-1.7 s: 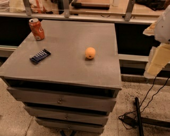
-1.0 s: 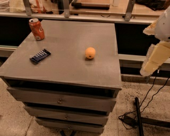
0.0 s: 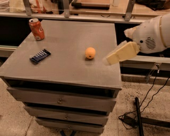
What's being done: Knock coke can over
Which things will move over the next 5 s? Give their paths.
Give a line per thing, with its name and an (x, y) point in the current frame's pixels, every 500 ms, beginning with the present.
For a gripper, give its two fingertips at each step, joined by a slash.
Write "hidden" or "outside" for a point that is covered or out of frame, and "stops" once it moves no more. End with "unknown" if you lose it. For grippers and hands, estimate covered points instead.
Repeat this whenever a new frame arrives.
robot gripper: (105, 62)/(125, 32) (86, 60)/(110, 34) (80, 56)/(106, 32) (76, 51)/(104, 29) (65, 46)/(95, 27) (54, 43)/(84, 23) (43, 39)/(73, 19) (38, 37)/(67, 19) (32, 36)/(58, 20) (27, 36)/(53, 21) (29, 36)/(56, 22)

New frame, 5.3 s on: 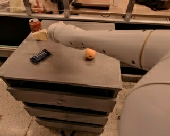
red coke can: (37, 29) (37, 29) (37, 29) (37, 29) (37, 27) (38, 26) (40, 20) (43, 18) (46, 16) (49, 15) (53, 19)
robot gripper: (33, 36)/(60, 22) (34, 37)/(59, 23) (31, 36)/(55, 22) (29, 33)/(50, 20) (30, 30)/(47, 20) (31, 28)/(44, 20) (34, 22)/(44, 14) (39, 22)/(45, 11) (44, 22)/(46, 8) (48, 22)/(48, 7) (54, 26)/(51, 11)

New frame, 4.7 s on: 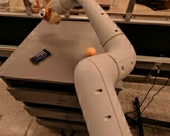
red coke can: (50, 16) (55, 21) (59, 23) (63, 24) (65, 27) (66, 30) (66, 35) (65, 37) (65, 37) (64, 37) (63, 39)
robot gripper: (50, 23)/(48, 8) (56, 27)/(52, 13) (61, 30)/(56, 15) (65, 31)/(59, 17) (67, 34)/(60, 20) (68, 37)/(61, 24) (68, 41)/(60, 28) (67, 44)/(60, 31) (66, 44)/(60, 31) (66, 44)/(60, 31) (69, 47)/(58, 28)

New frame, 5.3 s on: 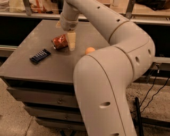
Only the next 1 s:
robot gripper: (72, 50)/(57, 26) (72, 49)/(60, 25) (72, 46)/(67, 21)

